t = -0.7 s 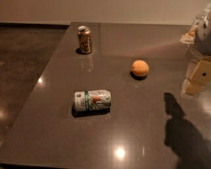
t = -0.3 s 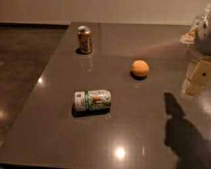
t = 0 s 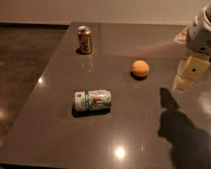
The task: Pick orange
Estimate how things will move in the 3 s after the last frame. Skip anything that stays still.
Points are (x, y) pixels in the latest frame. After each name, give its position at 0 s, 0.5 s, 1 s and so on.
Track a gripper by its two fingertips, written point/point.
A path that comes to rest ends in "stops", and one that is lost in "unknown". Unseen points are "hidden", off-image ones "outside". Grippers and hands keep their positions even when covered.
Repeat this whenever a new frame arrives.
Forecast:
robot gripper: (178, 91)/(175, 40) (164, 86)/(167, 41) (154, 84)/(160, 44) (146, 83)/(153, 47) (140, 84)/(148, 51) (136, 83)/(143, 56) (135, 77)/(138, 62)

